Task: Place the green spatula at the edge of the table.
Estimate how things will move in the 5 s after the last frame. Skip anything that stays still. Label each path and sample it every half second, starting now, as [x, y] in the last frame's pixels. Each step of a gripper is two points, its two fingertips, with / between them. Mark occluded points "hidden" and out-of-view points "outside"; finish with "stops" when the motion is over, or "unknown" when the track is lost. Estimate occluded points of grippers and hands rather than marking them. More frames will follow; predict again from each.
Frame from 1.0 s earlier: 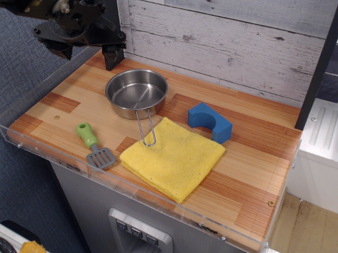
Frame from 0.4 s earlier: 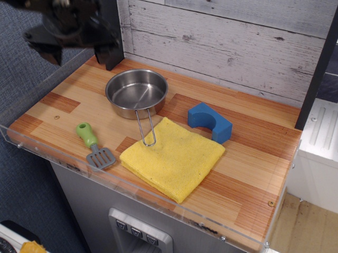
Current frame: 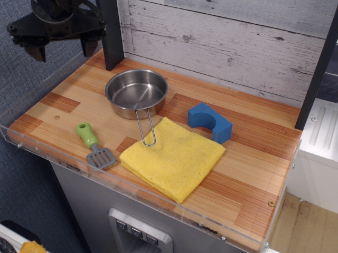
green-handled spatula: [95, 147] [95, 147] [95, 147] [94, 147] [90, 146] [89, 144] [87, 139] [78, 115] [86, 90] [127, 86] [159, 95]
black robot gripper: [42, 62]/[88, 57] [39, 94]/[83, 89] [42, 122]/[85, 120] [51, 141]/[93, 140] [61, 141]/[99, 140] [70, 138]/[93, 136] [69, 131]/[91, 130] [59, 107]/[82, 105] [67, 82]/[90, 80] [109, 75]/[133, 75] [143, 82]/[167, 83]

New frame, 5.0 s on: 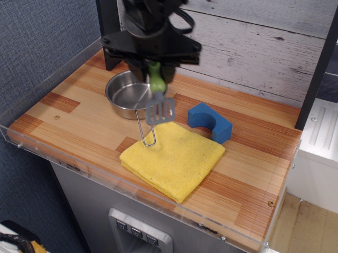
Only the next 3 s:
green-handled spatula: [159, 95] [190, 127] [209, 157] [217, 175] [220, 181] stops
yellow folded cloth: [172, 159] [172, 159] [172, 159] [173, 158] [173, 158] [171, 156] [165, 155]
black robot gripper: [143, 82]/[167, 83] [178, 111]/[202, 115] [199, 138]/[222, 144] [207, 156]/[231, 165] [210, 165]/[234, 174] [207, 164]/[243, 177] [192, 147]/[233, 158]

